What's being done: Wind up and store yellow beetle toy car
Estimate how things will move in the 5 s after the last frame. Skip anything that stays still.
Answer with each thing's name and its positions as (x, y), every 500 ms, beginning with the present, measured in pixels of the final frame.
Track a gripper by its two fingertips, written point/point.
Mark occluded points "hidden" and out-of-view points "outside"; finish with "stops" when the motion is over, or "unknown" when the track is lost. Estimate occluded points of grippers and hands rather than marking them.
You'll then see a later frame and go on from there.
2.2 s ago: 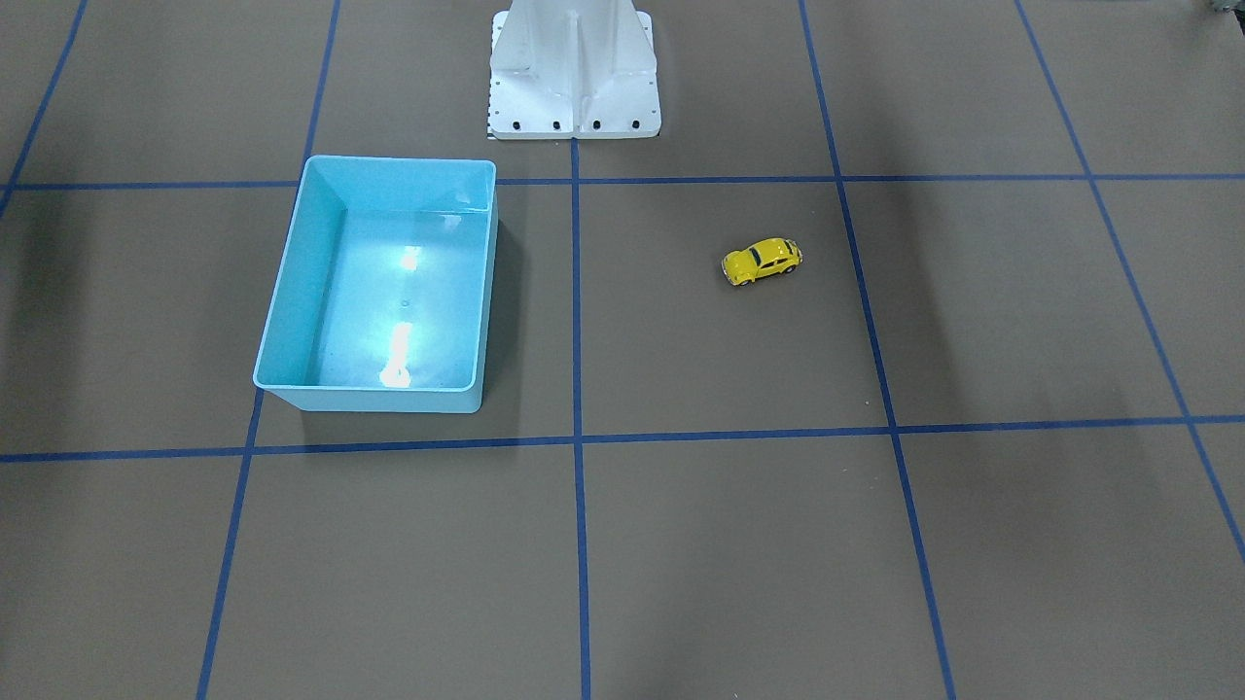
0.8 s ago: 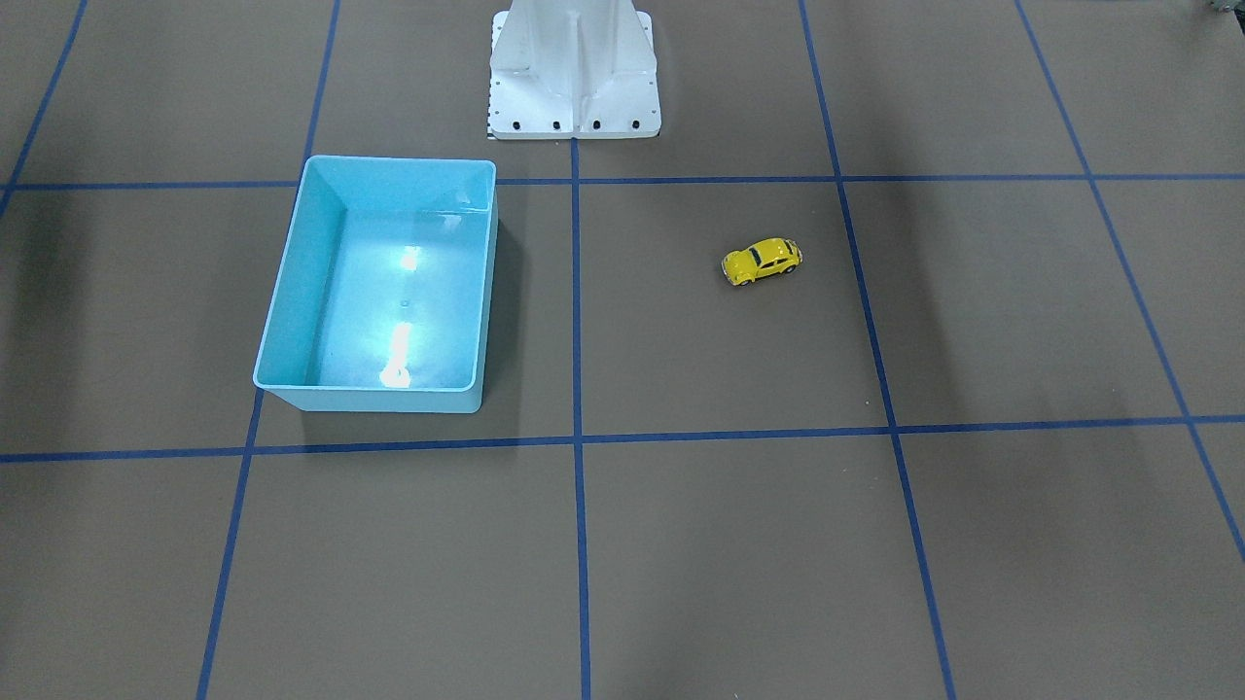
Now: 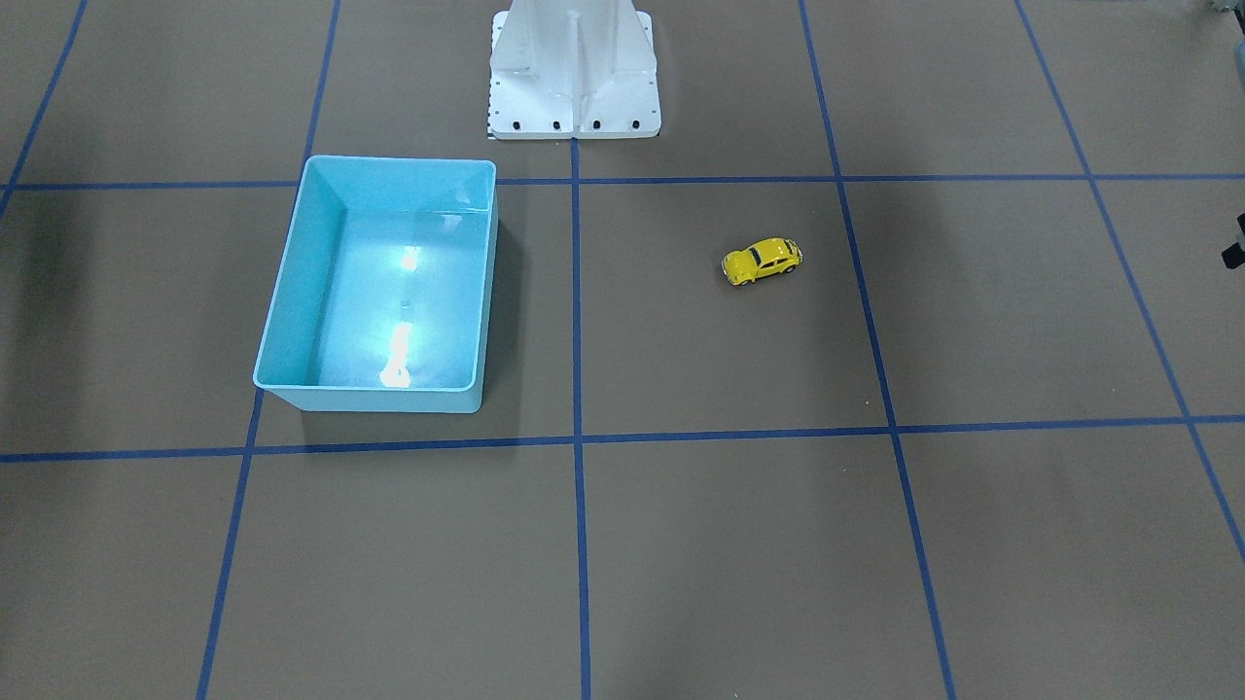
robot's left gripper: outside/(1243, 258) (1233, 314)/(1153, 290) (1117, 331)/(1042, 296) (984, 315)/(917, 272) (857, 286)/(802, 239) (784, 264)/(745, 218) (756, 264)/(738, 213) (754, 275)/(737, 224) (757, 282)/(737, 232) (753, 293)/(732, 243) (757, 297)/(737, 248)

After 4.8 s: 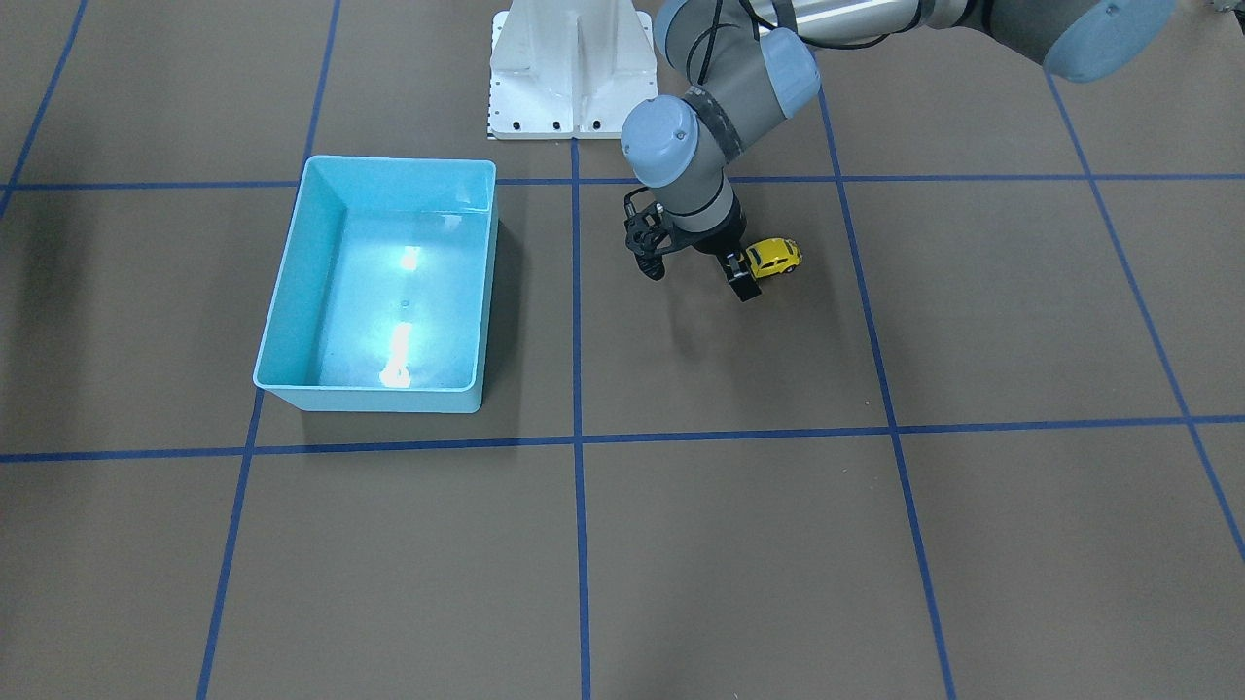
yellow beetle toy car: (761, 261) (761, 261) (761, 261) (761, 261) (769, 269) (793, 288) (806, 301) (812, 309) (818, 316) (828, 319) (836, 321)
robot's left gripper: (753, 294)/(733, 245) (760, 298)/(740, 250) (756, 295)/(736, 248) (751, 286)/(736, 251) (750, 285)/(737, 256) (783, 316)/(773, 284) (797, 334)/(790, 300) (791, 330)/(785, 296) (801, 335)/(797, 301) (812, 338)/(808, 304) (819, 340)/(815, 308)

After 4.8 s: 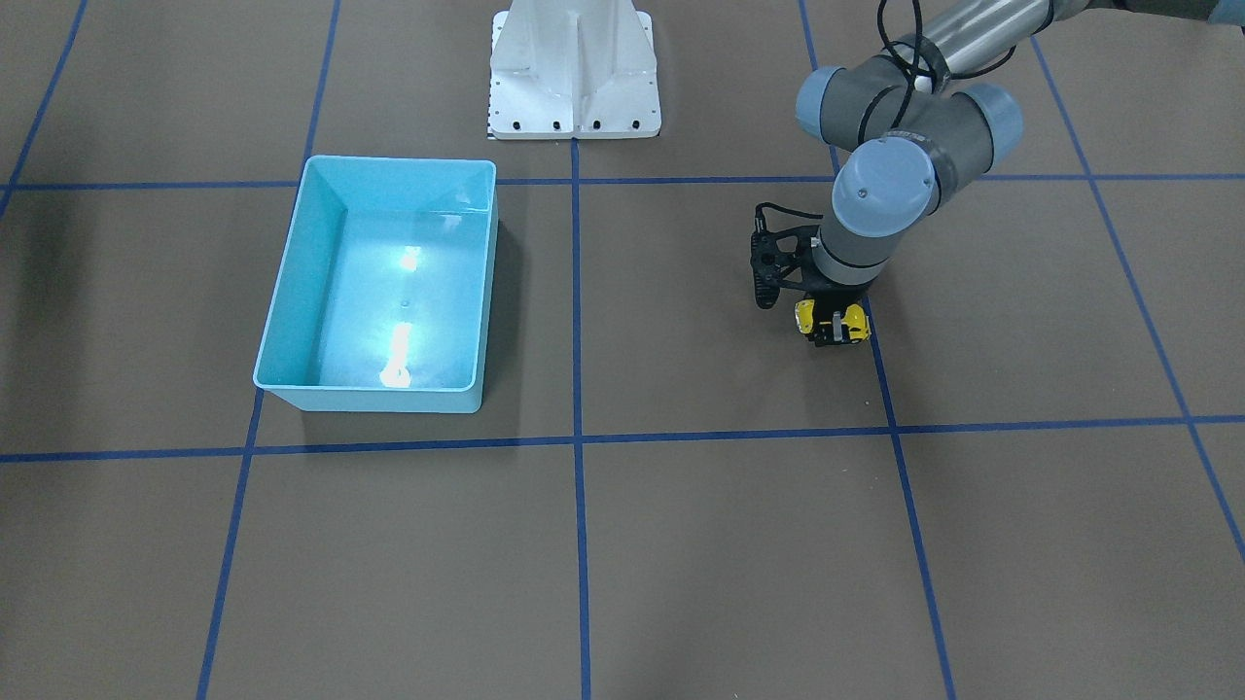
yellow beetle toy car: (833, 321) (840, 321) (848, 321) (858, 321) (870, 322) (883, 323) (897, 323) (909, 323) (919, 323) (930, 323) (942, 323)
robot's left gripper: (816, 339)/(812, 306) (821, 341)/(817, 308) (828, 341)/(824, 309) (838, 341)/(834, 309) (850, 341)/(845, 310) (865, 343)/(859, 311) (878, 344)/(872, 313) (889, 343)/(883, 313) (899, 343)/(893, 312) (915, 343)/(910, 313) (928, 341)/(922, 311)

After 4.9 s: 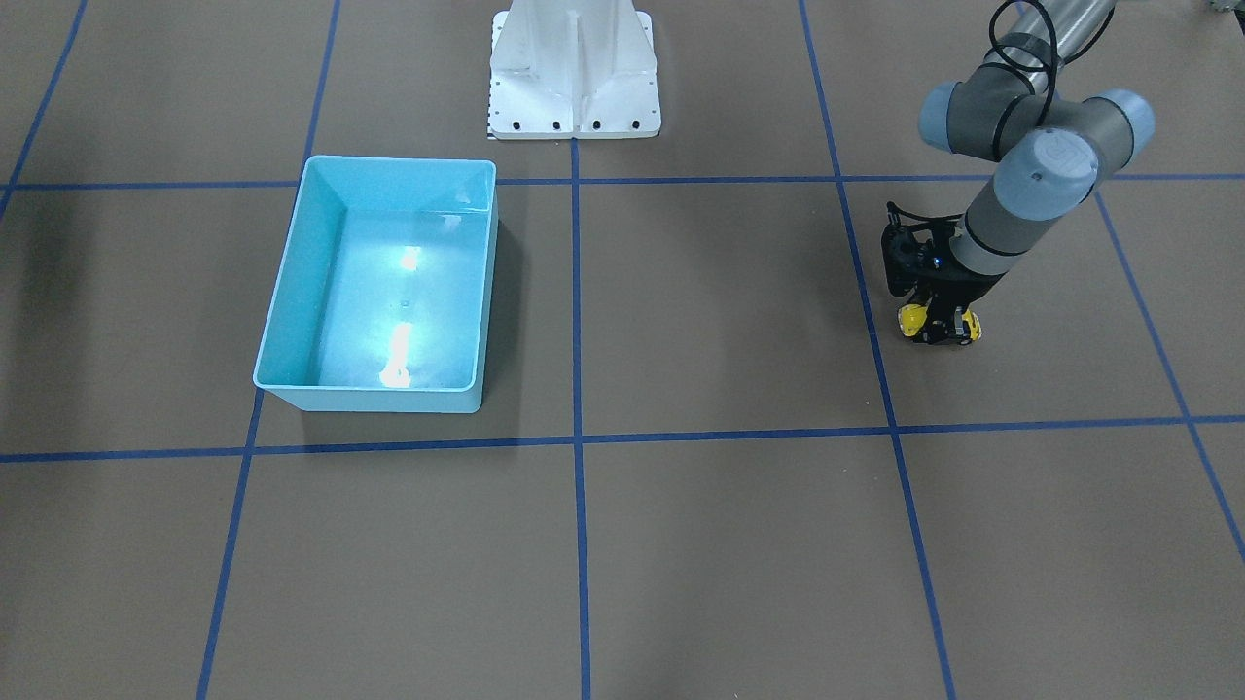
yellow beetle toy car: (940, 323) (950, 322) (959, 321) (970, 317) (881, 311) (784, 305) (589, 297) (556, 289) stops
robot's left gripper: (925, 342)/(920, 311) (935, 340)/(929, 310) (944, 338)/(938, 309) (950, 335)/(945, 305) (953, 336)/(947, 304) (960, 345)/(949, 290) (960, 345)/(950, 291) (966, 347)/(954, 292) (1018, 361)/(985, 305) (1114, 370)/(1042, 330) (1232, 350)/(1149, 327)
robot's right gripper: outside outside outside outside outside outside outside outside outside outside (163, 224)/(57, 259)

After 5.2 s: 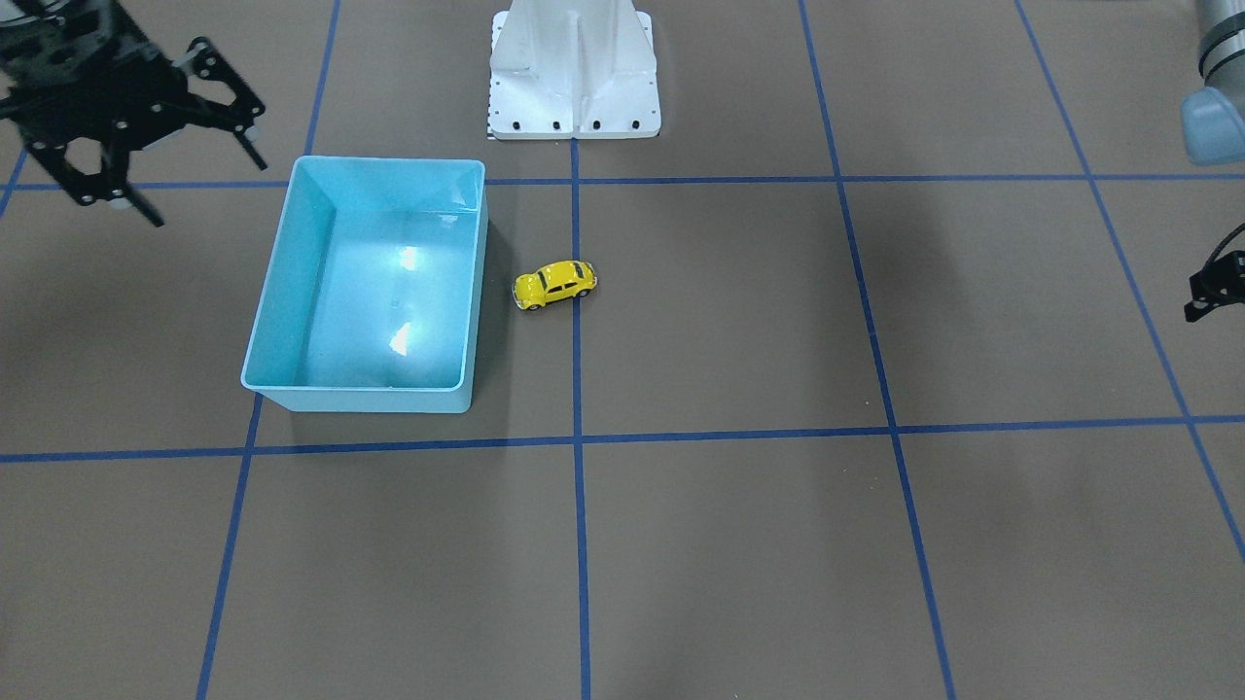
yellow beetle toy car: (554, 284) (554, 284) (554, 284) (554, 284) (554, 284) (554, 284) (554, 284) (554, 284) (557, 283) (564, 280) (563, 260)
robot's left gripper: outside/(1184, 320) outside outside outside outside outside outside stops
robot's right gripper: (246, 173)/(152, 220) (384, 116)/(333, 180) (447, 126)/(427, 187) (515, 162)/(514, 218) (526, 200)/(533, 251) (528, 233)/(535, 282) (529, 243)/(536, 292) (545, 254)/(552, 303) (555, 256)/(563, 304) (560, 268)/(563, 293) (605, 232)/(608, 258)

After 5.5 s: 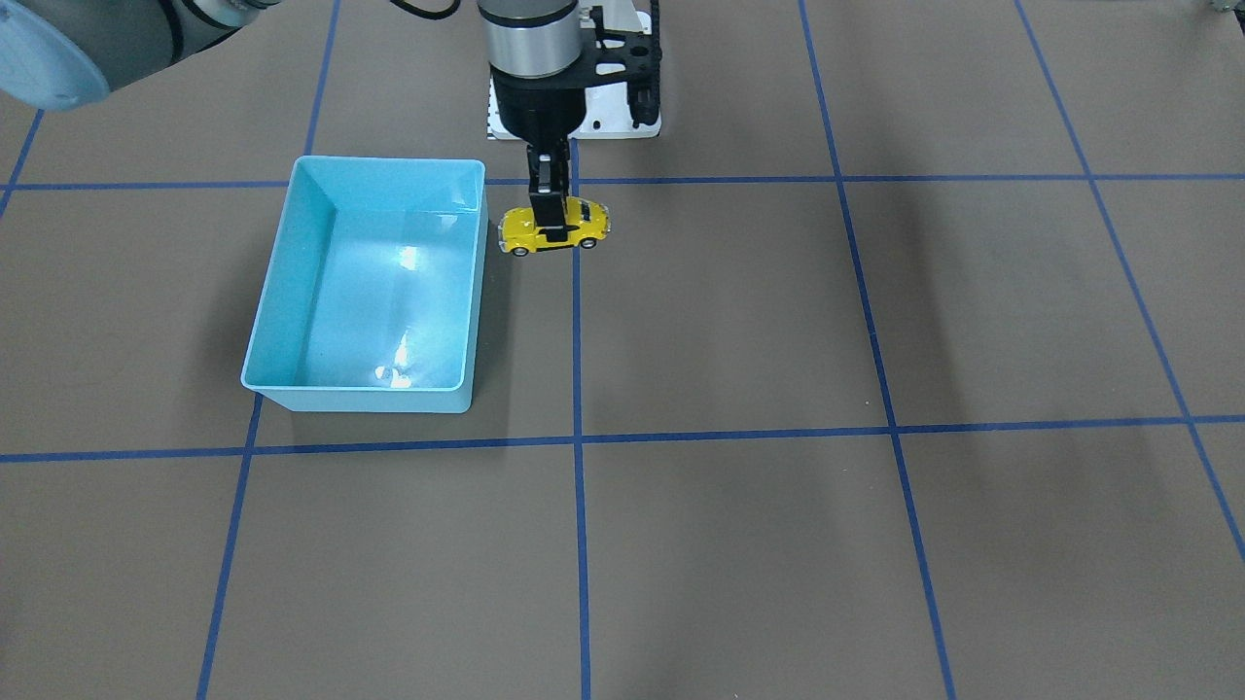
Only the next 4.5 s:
yellow beetle toy car: (552, 226) (464, 243) (380, 261) (387, 276) (395, 290) (401, 300) stops
robot's right gripper: (560, 210)/(558, 240) (405, 214)/(398, 245) (385, 240)/(380, 268) (394, 271)/(392, 299) (403, 277)/(401, 304) (409, 258)/(404, 306) (382, 244)/(359, 302) (209, 287)/(118, 336) outside outside

